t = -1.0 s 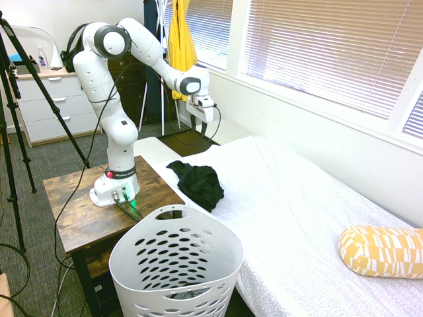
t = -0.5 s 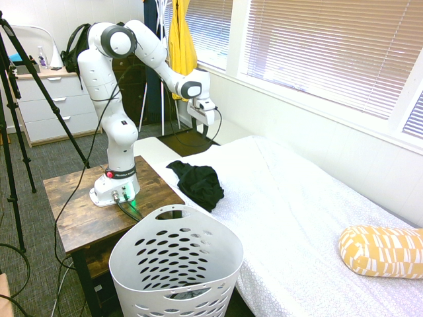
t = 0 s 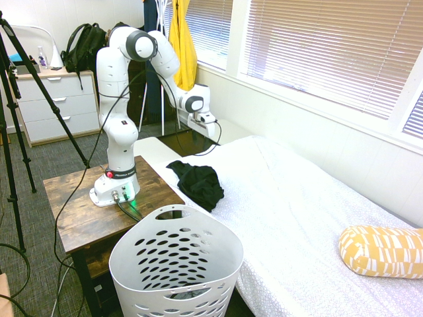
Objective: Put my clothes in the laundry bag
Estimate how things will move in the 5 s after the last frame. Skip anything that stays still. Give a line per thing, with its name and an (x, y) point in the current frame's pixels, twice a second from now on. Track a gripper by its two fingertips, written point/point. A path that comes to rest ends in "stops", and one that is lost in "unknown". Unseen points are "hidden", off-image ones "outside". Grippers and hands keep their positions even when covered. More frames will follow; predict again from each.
black garment: (198, 184) (198, 184) (198, 184) (198, 184) (198, 184) (198, 184) (199, 185) (199, 185) (199, 184) (204, 175) (206, 151)
gripper: (205, 150)/(197, 144) (204, 161)/(196, 156) (202, 167)/(194, 161) (203, 172)/(194, 167) (204, 177)/(195, 173) (203, 179)/(195, 175) (201, 179)/(197, 176) (199, 178)/(198, 177) (197, 172)/(197, 172) (204, 150)/(204, 150) (212, 123)/(212, 123)

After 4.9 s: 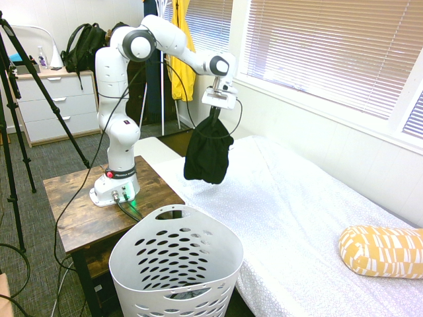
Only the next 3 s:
black garment: (208, 152) (198, 148) (176, 177) (167, 212) (173, 248) (185, 292) (186, 295)
gripper: (213, 126)/(212, 126) (207, 112)/(207, 112) (186, 131)/(185, 131) (173, 174)/(173, 174) (177, 210)/(177, 210) (184, 228)/(182, 227) (211, 211)/(207, 207)

